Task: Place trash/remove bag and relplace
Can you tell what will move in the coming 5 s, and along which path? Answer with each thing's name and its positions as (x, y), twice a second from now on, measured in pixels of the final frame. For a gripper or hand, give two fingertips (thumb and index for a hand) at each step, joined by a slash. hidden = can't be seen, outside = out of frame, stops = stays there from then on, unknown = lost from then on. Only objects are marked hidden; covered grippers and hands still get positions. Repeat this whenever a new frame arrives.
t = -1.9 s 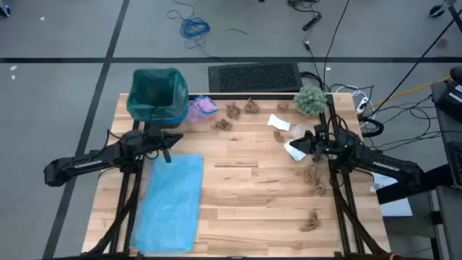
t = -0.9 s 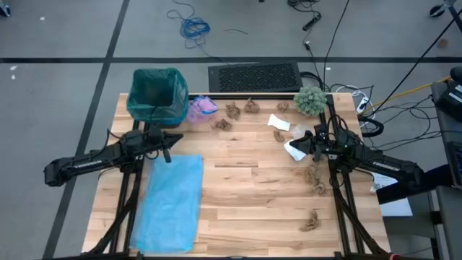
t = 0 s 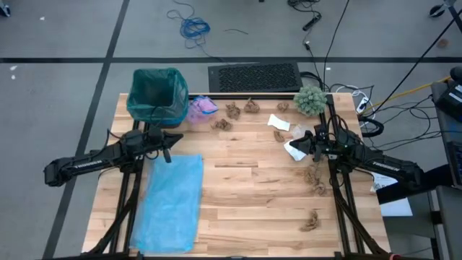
robot's left gripper: (185, 137)/(185, 137) (185, 137)/(185, 137) (183, 130)/(183, 130) (147, 109)/(147, 109) (201, 103)/(201, 103) (232, 109)/(232, 109) (221, 124)/(221, 124) (223, 123)/(224, 126) (223, 121)/(227, 129) (222, 125)/(225, 130) (224, 114)/(224, 114)

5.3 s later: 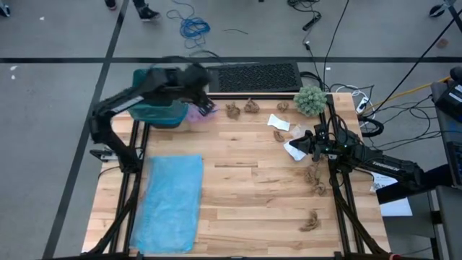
robot's left gripper: (199, 93)/(199, 93) (168, 80)/(168, 80) (159, 92)/(162, 93) (157, 89)/(165, 96) (190, 78)/(198, 84) (227, 98)/(232, 105) (233, 103)/(236, 111) (235, 110)/(238, 117) (236, 114)/(236, 114) (232, 95)/(232, 95) (182, 69)/(182, 69)

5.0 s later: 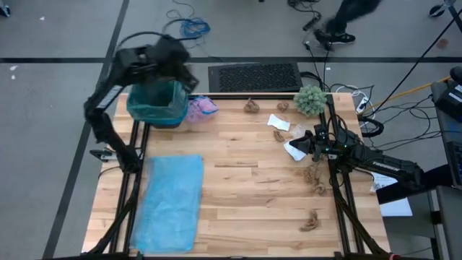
crumpled brown paper: hidden hidden (156, 87) hidden (162, 105) (162, 105) (162, 105) hidden hidden hidden (163, 103)
pink plastic bag: (201, 109) (201, 109) (201, 109) (201, 109) (201, 109) (201, 109) (201, 109) (201, 109) (200, 113) (207, 102) (214, 92)
operator's hand: outside outside outside outside outside outside (180, 257)/(183, 246) (175, 247)/(183, 230) (178, 253)/(183, 238) outside outside
robot's left gripper: (182, 69)/(182, 69) (164, 67)/(164, 67) (157, 83)/(157, 83) (155, 83)/(161, 87) (172, 70)/(179, 76) (200, 92)/(204, 99) (205, 102)/(209, 109) (201, 103)/(205, 109) (202, 115)/(205, 121) (212, 107)/(212, 107) (211, 87)/(211, 87)

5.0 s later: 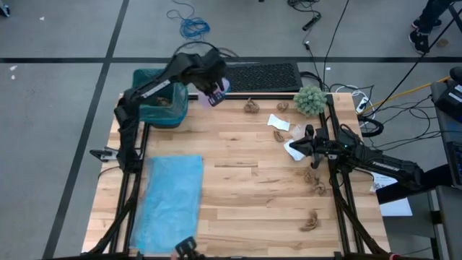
bin with green liner: (157, 97) (157, 97) (157, 97) (157, 97) (166, 100) (187, 112) (196, 117) (200, 120) (205, 123) stops
pink plastic bag: (214, 92) (186, 65) (164, 70) (157, 90) (167, 100) hidden hidden hidden (212, 123) stops
robot's left gripper: (211, 87)/(211, 87) (177, 65)/(177, 65) (159, 63)/(159, 63) (156, 86)/(156, 86) (176, 107)/(176, 107) (201, 120)/(201, 120) (225, 134)/(225, 134) (223, 132)/(226, 134) (206, 129)/(210, 132) (209, 122)/(213, 126) (210, 114)/(214, 119)
robot's right gripper: (289, 144)/(289, 144) (295, 130)/(295, 130) (303, 125)/(303, 125) (303, 125)/(303, 125) (302, 124)/(302, 124) (303, 124)/(303, 124) (305, 123)/(305, 123) (321, 114)/(321, 114) (293, 108)/(293, 108) (275, 106)/(275, 106) (274, 106)/(274, 106)

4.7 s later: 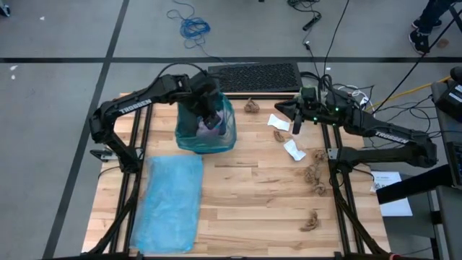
small brown paper scrap: (279, 136) (279, 136) (279, 136) (279, 136) (279, 136) (279, 136) (279, 136) hidden hidden (256, 110) (223, 87)
robot's left gripper: (212, 114)/(216, 119) (205, 115)/(209, 120) (212, 122)/(212, 123) (213, 128)/(213, 128) (209, 119)/(209, 120) (202, 95)/(202, 95) (171, 60)/(171, 60) (167, 62)/(167, 62) (166, 63)/(166, 63) (167, 62)/(167, 62) (173, 63)/(173, 63)
robot's right gripper: (274, 105)/(274, 105) (274, 106)/(274, 105) (274, 107)/(275, 104) (274, 106)/(275, 105) (274, 106)/(275, 104) (276, 120)/(277, 118) (281, 135)/(285, 130) (274, 138)/(280, 132) (274, 137)/(275, 137) (255, 109)/(255, 109) (222, 89)/(222, 89)

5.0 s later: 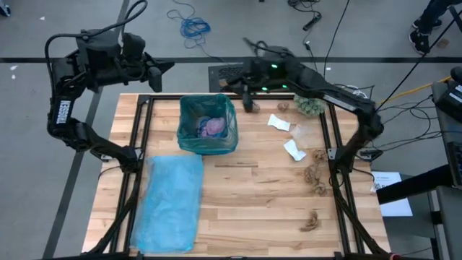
small brown paper scrap: (223, 87) (210, 112) hidden hidden hidden hidden hidden hidden hidden hidden hidden
crumpled brown paper: (251, 107) (251, 107) (251, 107) (251, 107) (250, 106) (242, 100) (234, 94) (225, 95) (210, 124) (205, 129) (203, 130)
robot's right gripper: (222, 89)/(222, 89) (207, 116)/(208, 109) (233, 96)/(239, 84) (251, 103)/(254, 93) (252, 108)/(256, 101) (256, 113)/(257, 112) (252, 99)/(252, 99) (221, 100)/(221, 100) (209, 119)/(210, 115) (225, 108)/(227, 96) (263, 98)/(266, 87)

